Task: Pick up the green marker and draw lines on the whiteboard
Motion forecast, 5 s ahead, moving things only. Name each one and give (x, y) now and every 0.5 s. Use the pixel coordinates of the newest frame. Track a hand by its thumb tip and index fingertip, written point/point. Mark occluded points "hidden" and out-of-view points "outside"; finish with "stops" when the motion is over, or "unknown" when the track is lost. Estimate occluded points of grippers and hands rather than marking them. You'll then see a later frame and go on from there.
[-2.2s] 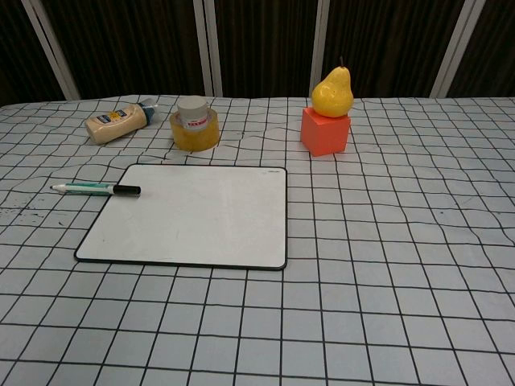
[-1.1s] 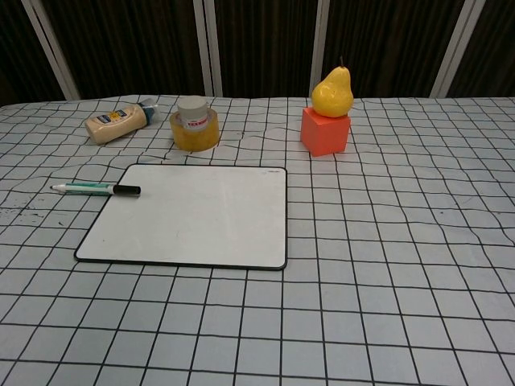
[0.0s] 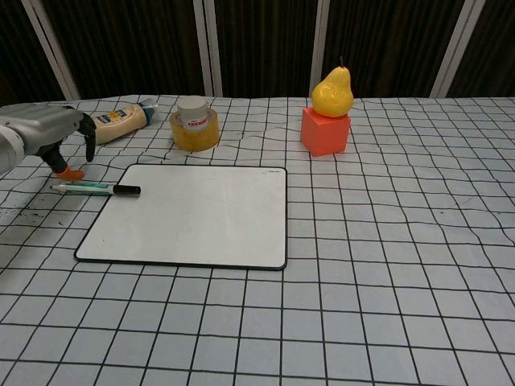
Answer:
green marker with black cap: (96, 189) (96, 189) (95, 190) (99, 186) (119, 173) (162, 166) (207, 164) (226, 166) (230, 171) (228, 173) (204, 160)
robot hand with orange thumb: (82, 175)/(89, 160) (93, 189)/(100, 175) (98, 195)/(103, 182) (102, 194)/(105, 181) (121, 181)/(123, 167) (162, 176)/(164, 160) (207, 174)/(208, 158) (227, 175)/(226, 159) (231, 180)/(229, 164) (229, 182)/(228, 166) (205, 169)/(203, 153)

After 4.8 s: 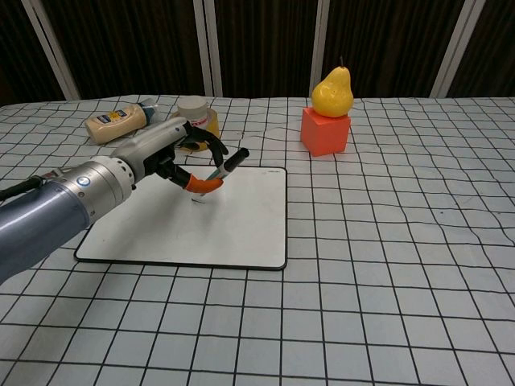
green marker with black cap: (220, 173) (179, 141) (202, 146) (232, 158) (241, 162) (239, 167) (216, 176) (191, 175) (155, 131) (101, 147) (79, 175)
robot hand with orange thumb: (221, 182)/(220, 166) (179, 150)/(177, 134) (204, 154)/(200, 139) (235, 165)/(231, 150) (245, 169)/(241, 154) (242, 175)/(238, 160) (220, 183)/(216, 169) (193, 183)/(188, 168) (159, 141)/(152, 125) (105, 157)/(109, 142) (76, 186)/(85, 163)

